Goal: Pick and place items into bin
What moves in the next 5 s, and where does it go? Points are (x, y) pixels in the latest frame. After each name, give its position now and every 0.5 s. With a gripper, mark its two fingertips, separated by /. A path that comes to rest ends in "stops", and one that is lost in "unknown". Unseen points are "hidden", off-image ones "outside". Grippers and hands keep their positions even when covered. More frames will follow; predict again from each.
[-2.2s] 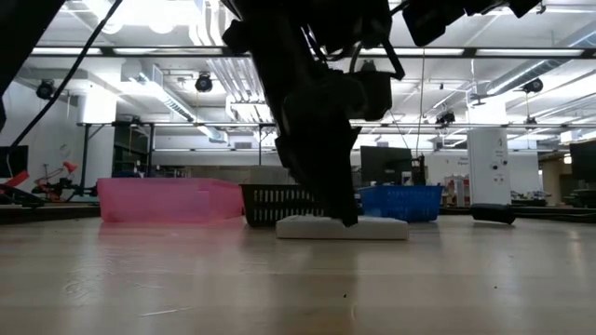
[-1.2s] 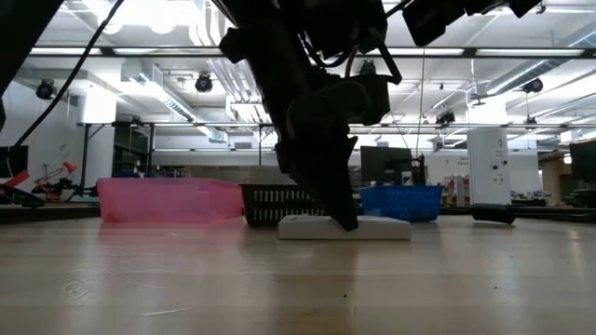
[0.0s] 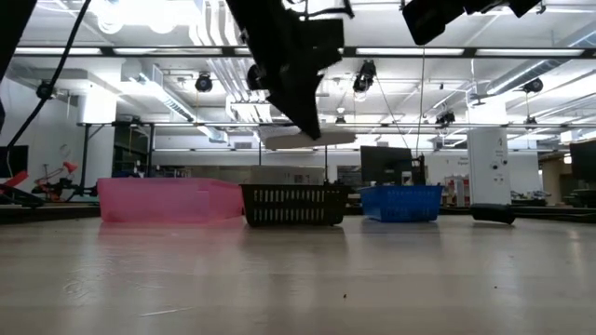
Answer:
flat white box: (309, 139) (288, 145) (286, 151) (287, 174) (288, 190) stops
robot's left gripper: (314, 129)/(314, 129) (292, 147)/(292, 148) (291, 153)/(291, 153) (289, 160)/(294, 165) (296, 143)/(304, 148) (339, 62)/(345, 56) outside (234, 5)/(234, 5) (179, 62)/(179, 62) (163, 94)/(163, 94) (161, 85)/(161, 85)
robot's right gripper: outside outside outside outside outside outside/(401, 0) outside outside (496, 13)/(492, 19) (503, 14)/(501, 17) (470, 41)/(468, 43)

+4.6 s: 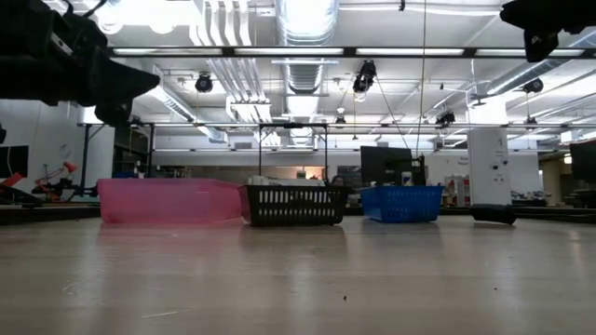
robot's left gripper: (162, 91)/(162, 91) (160, 85)/(160, 85) (154, 86)/(154, 86) (147, 90)/(147, 90) (142, 90)/(142, 90) stops
robot's right gripper: (502, 13)/(500, 16) (469, 58)/(468, 60) (463, 68)/(462, 70) (470, 72)/(468, 73) (468, 83)/(467, 84) stops

